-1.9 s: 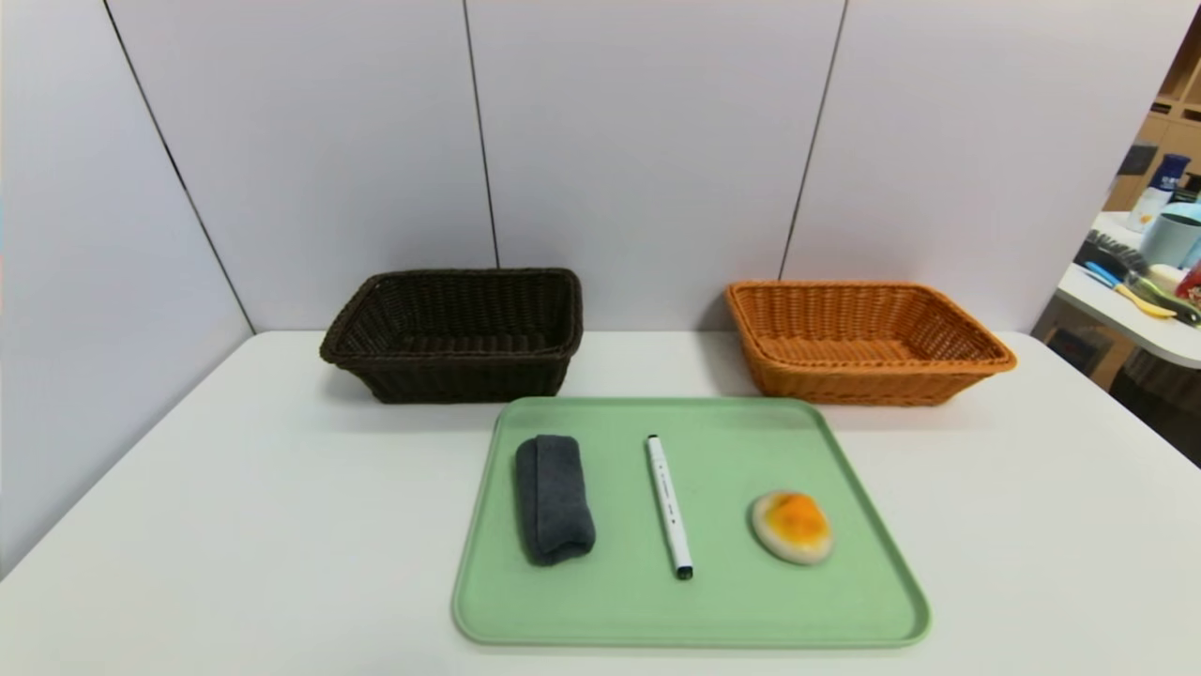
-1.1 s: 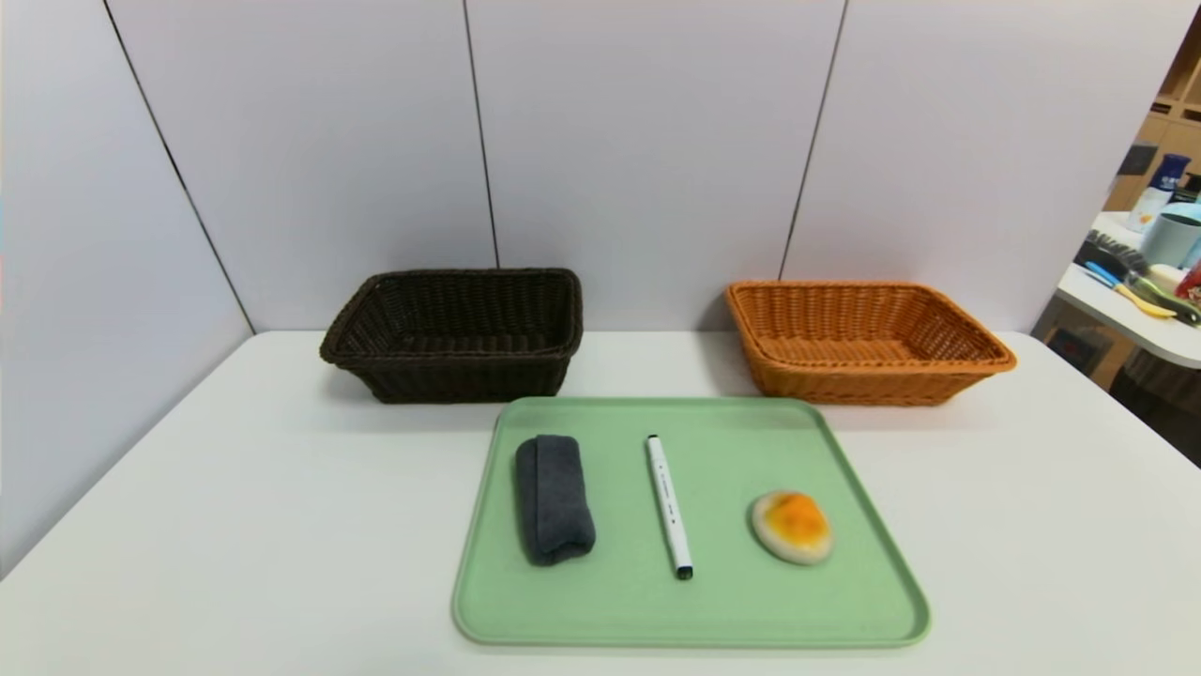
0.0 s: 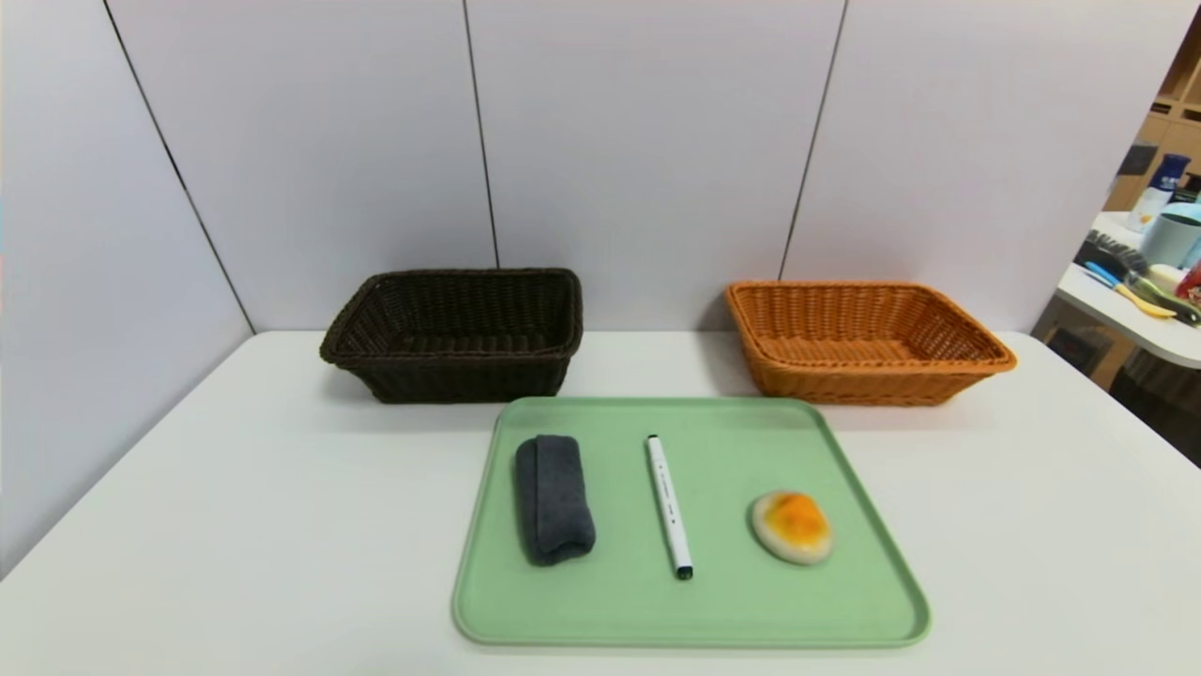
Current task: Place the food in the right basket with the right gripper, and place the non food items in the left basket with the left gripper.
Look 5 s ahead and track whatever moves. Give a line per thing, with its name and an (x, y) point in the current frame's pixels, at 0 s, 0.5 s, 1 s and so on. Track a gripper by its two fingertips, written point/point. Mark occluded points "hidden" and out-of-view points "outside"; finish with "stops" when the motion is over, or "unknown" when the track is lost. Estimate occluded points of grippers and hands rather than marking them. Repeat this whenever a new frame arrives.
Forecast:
robot's left gripper: outside outside outside outside outside outside outside outside (177, 282)/(294, 297) (323, 347)/(424, 358) (342, 370)/(442, 386)
robot's right gripper: outside outside outside outside outside outside outside (923, 36)/outside (978, 313)/(1084, 305) (868, 423)/(968, 410) (807, 491)/(908, 476)

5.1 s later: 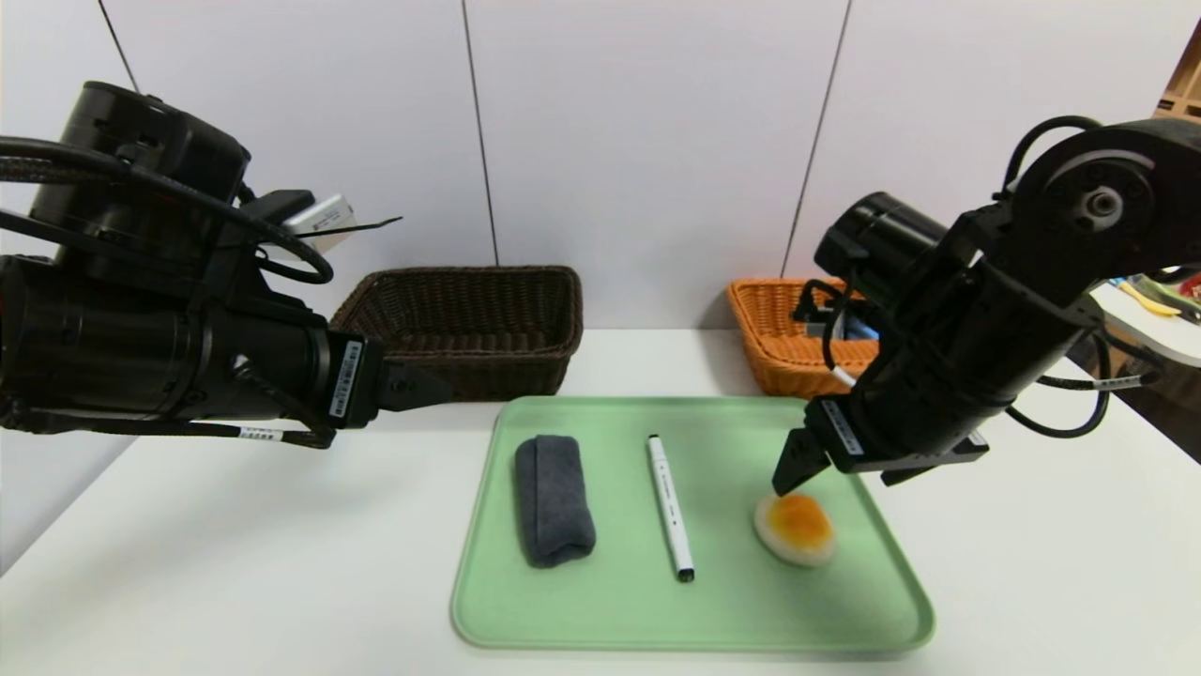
toy fried egg: (792, 526) (792, 526) (792, 526) (792, 526) (792, 526) (792, 526) (798, 529) (798, 505) (799, 372) (829, 291) (852, 274)
robot's left gripper: (343, 371)/(443, 387) (345, 377)/(444, 394) (346, 379)/(446, 396) (347, 379)/(446, 395) (347, 379)/(446, 395) (346, 380)/(446, 396) (348, 380)/(447, 396) (348, 384)/(448, 399) (345, 398)/(445, 414) (349, 410)/(449, 427) (356, 411)/(457, 427)
robot's right gripper: (798, 499)/(900, 484) (787, 535)/(889, 510) (769, 550)/(867, 524) (755, 551)/(851, 526) (754, 549)/(849, 526) (751, 552)/(846, 530) (776, 546)/(831, 534) (804, 536)/(809, 535) (800, 434)/(805, 434) (830, 259)/(834, 260) (856, 275)/(860, 276)

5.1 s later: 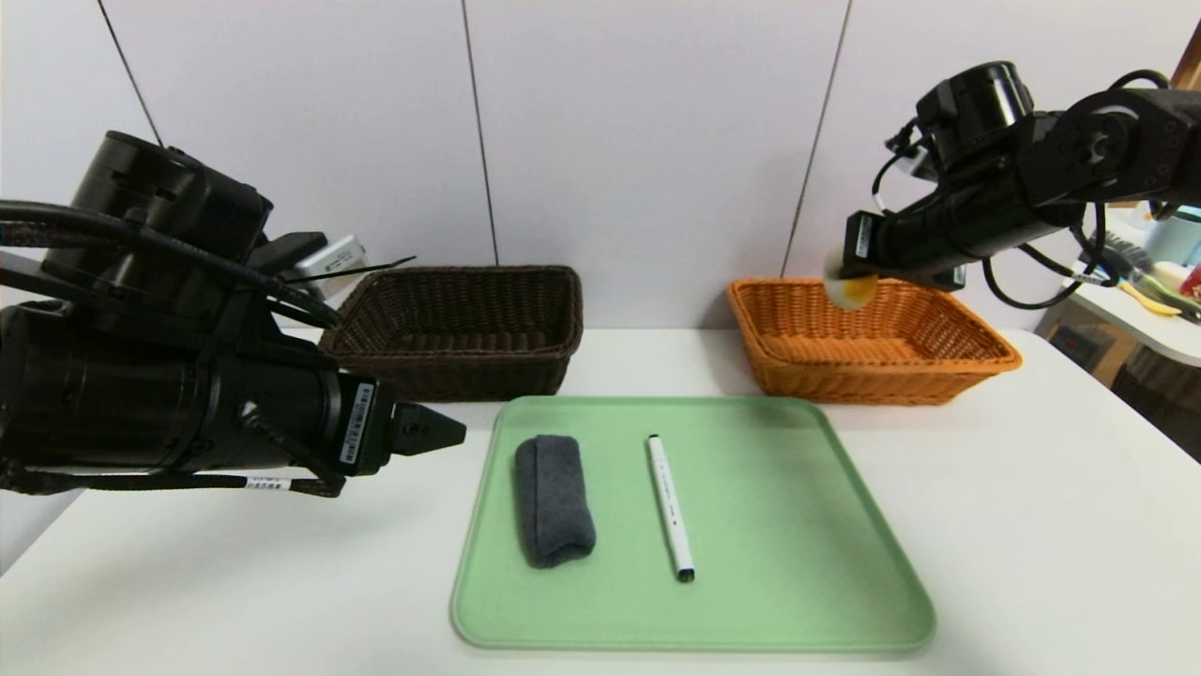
toy fried egg: (850, 278) (845, 303) (838, 321) (829, 327) (823, 331) (820, 340) stops
robot's right gripper: (855, 279)/(859, 280) (853, 316)/(857, 317) (840, 328)/(878, 338) (831, 337)/(891, 353) (825, 335)/(894, 352) (824, 334)/(896, 350) (821, 303)/(896, 318) (833, 225)/(920, 231) (873, 228)/(969, 207) (886, 275)/(983, 239) (919, 340)/(1033, 293)

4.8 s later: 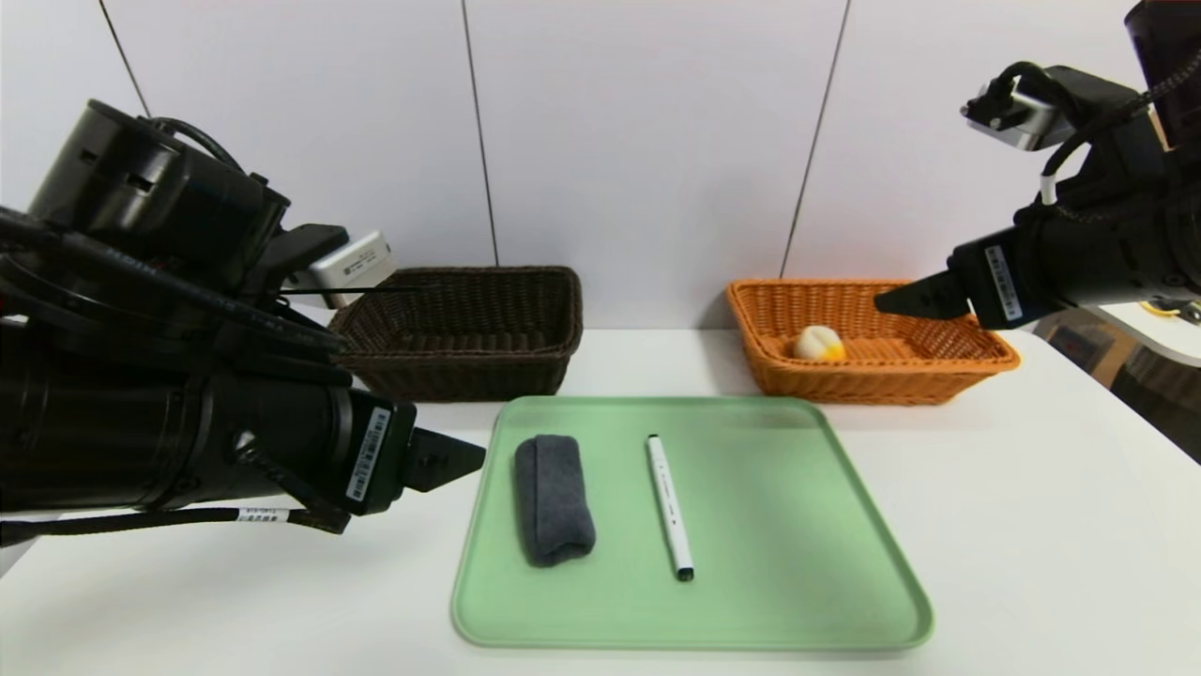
robot's left gripper: (366, 415)/(476, 446) (391, 420)/(507, 412) (448, 439)/(557, 425) (473, 457)/(579, 448) (487, 469)/(594, 464) (498, 482)/(600, 474) (506, 490)/(605, 482) (509, 494)/(605, 486) (510, 493)/(606, 483) (517, 494)/(598, 486) (555, 488)/(564, 487)
robot's right gripper: (895, 315)/(1001, 271) (945, 357)/(1068, 318) (955, 381)/(1081, 343) (909, 419)/(1017, 383) (909, 439)/(1013, 403) (947, 456)/(1056, 420) (961, 458)/(1073, 423) stops

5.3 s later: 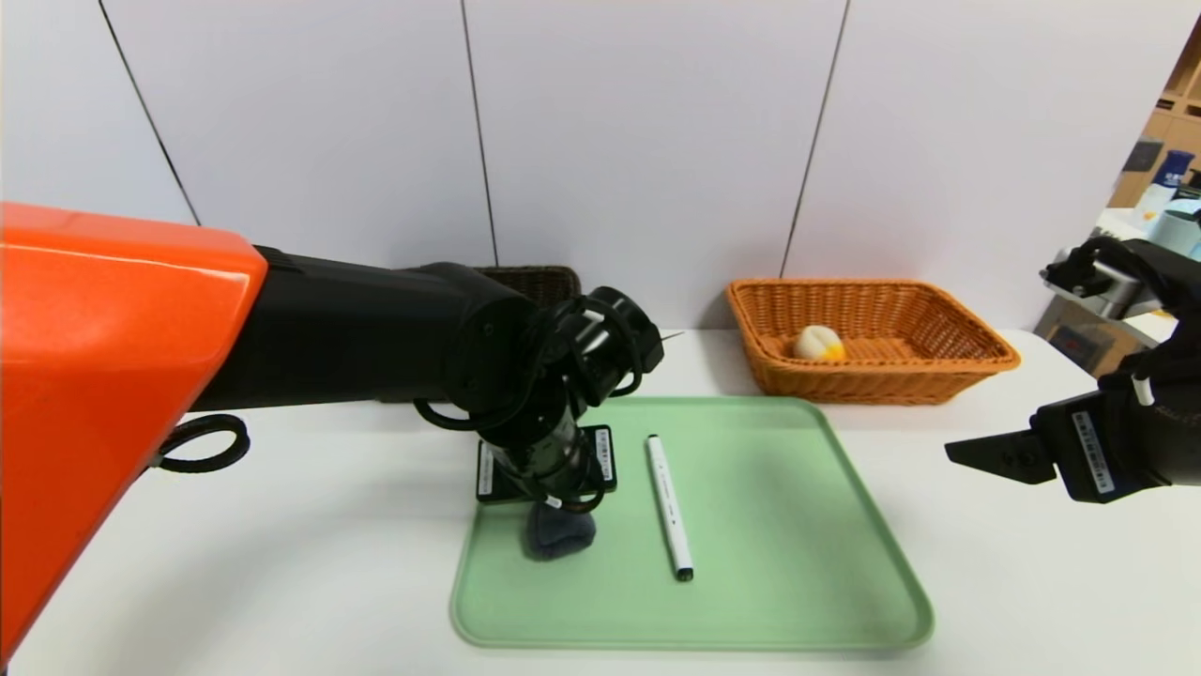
rolled gray cloth: (557, 494) (570, 449) (492, 313) (426, 278) (407, 296) (402, 314) (425, 340) stops
robot's left gripper: (555, 486)/(564, 485) (569, 455)/(580, 455) (498, 293)/(509, 291) (404, 262)/(414, 260) (388, 290)/(396, 288) (384, 307)/(400, 304) (366, 312)/(422, 301) (385, 280)/(461, 267) (480, 327)/(579, 317) (533, 405)/(641, 410) (567, 437)/(675, 441)
robot's right gripper: (969, 466)/(1081, 430) (969, 480)/(1080, 443) (972, 483)/(1084, 446) (975, 489)/(1087, 452) (990, 504)/(1103, 465) (995, 510)/(1109, 470) (990, 510)/(1103, 471) (982, 470)/(1098, 439) (965, 432)/(1083, 409) (969, 440)/(1088, 420) (980, 459)/(1101, 440)

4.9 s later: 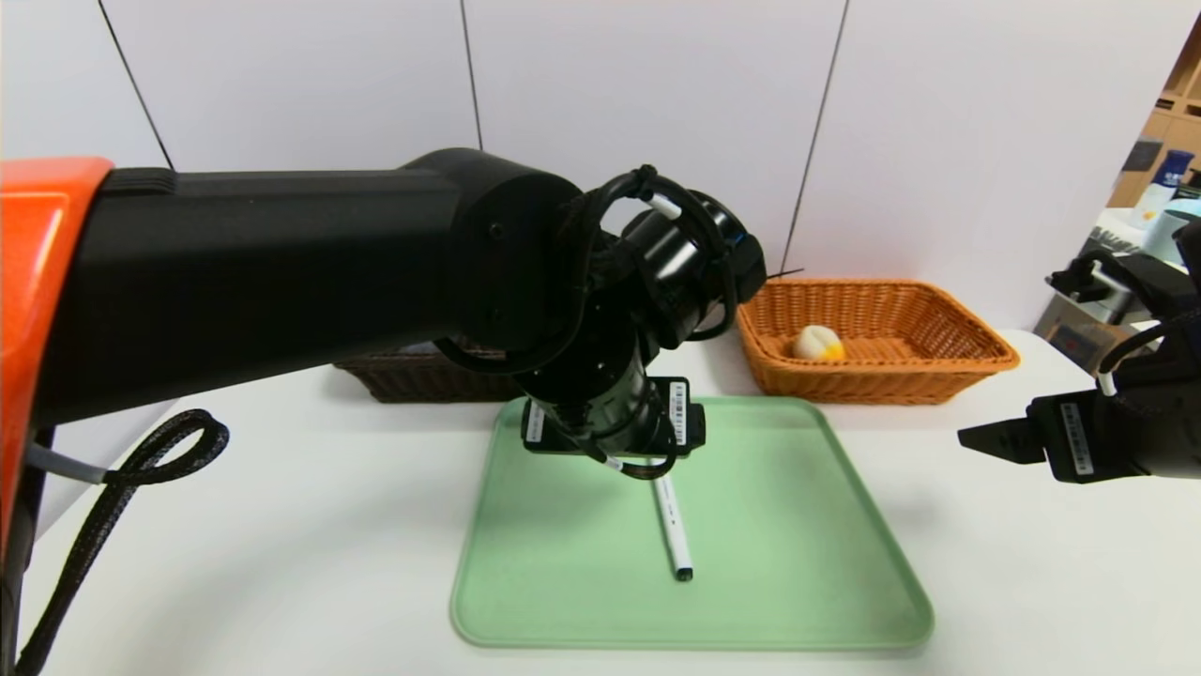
white marker pen: (670, 507) (670, 507) (670, 507) (670, 507) (670, 507) (670, 507) (670, 507) (670, 507) (670, 507) (667, 507) (631, 503)
robot's left gripper: (565, 432)/(674, 435) (565, 443)/(669, 450) (580, 452)/(679, 461) (597, 462)/(697, 473) (601, 469)/(699, 482) (599, 475)/(695, 491) (603, 476)/(698, 492) (600, 478)/(693, 494) (598, 480)/(691, 496) (607, 481)/(681, 493) (644, 480)/(646, 480)
robot's right gripper: (978, 452)/(1098, 433) (983, 479)/(1103, 459) (985, 485)/(1105, 466) (987, 494)/(1105, 474) (997, 503)/(1117, 484) stops

